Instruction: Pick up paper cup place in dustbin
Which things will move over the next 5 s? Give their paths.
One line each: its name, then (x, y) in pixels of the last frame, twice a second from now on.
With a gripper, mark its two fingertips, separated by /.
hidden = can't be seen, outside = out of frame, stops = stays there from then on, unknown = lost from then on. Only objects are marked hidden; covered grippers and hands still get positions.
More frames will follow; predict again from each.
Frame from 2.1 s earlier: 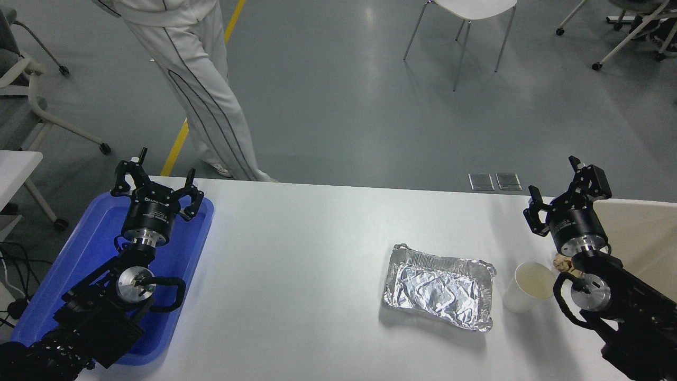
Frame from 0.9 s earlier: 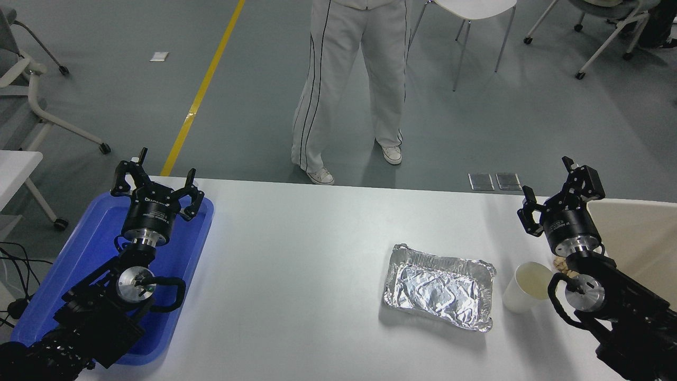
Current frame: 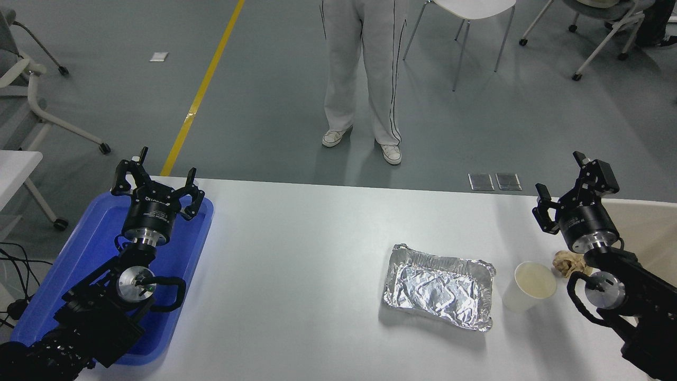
robot's right gripper: (573, 154)/(539, 184) (549, 149)/(532, 185) (545, 156)/(549, 191) (524, 157)/(547, 189) (562, 186)/(616, 199) (591, 145)/(656, 149) (599, 146)/(668, 145) (587, 182)/(651, 182) (552, 259)/(608, 262) (530, 283)/(580, 288) (529, 273)/(576, 279)

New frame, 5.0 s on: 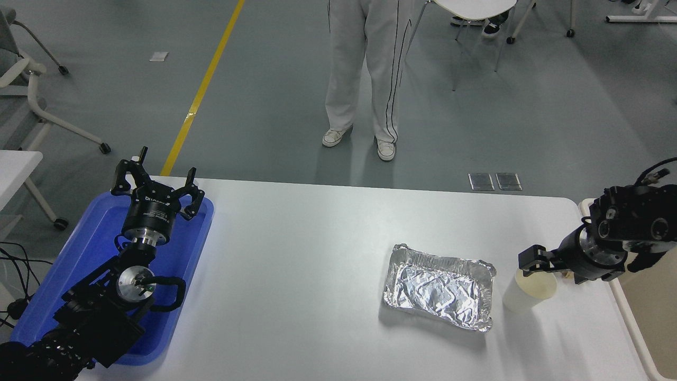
white paper cup: (529, 288) (529, 288) (527, 288) (523, 287) (524, 284) (527, 261) (538, 212) (555, 179) (605, 190) hidden hidden
robot's right gripper: (529, 273)/(577, 279) (531, 277)/(573, 284) (548, 285)/(549, 285) (541, 293)/(541, 293) (545, 288)/(545, 288) (550, 268)/(550, 268) (566, 209)/(566, 209) (580, 175)/(580, 175) (629, 185)/(629, 185) outside outside

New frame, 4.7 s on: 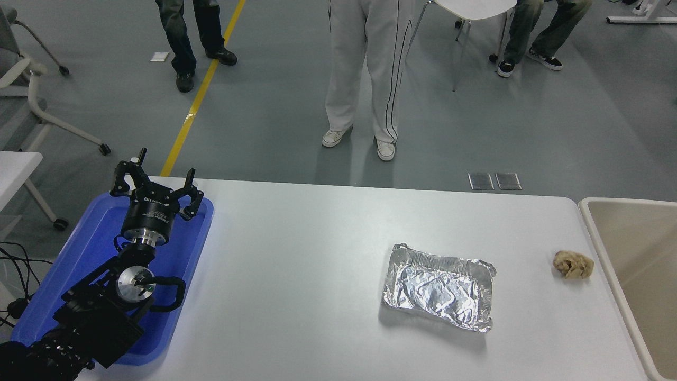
robot's right gripper: outside outside outside outside outside outside outside outside outside (657, 272)/outside (641, 248)/outside

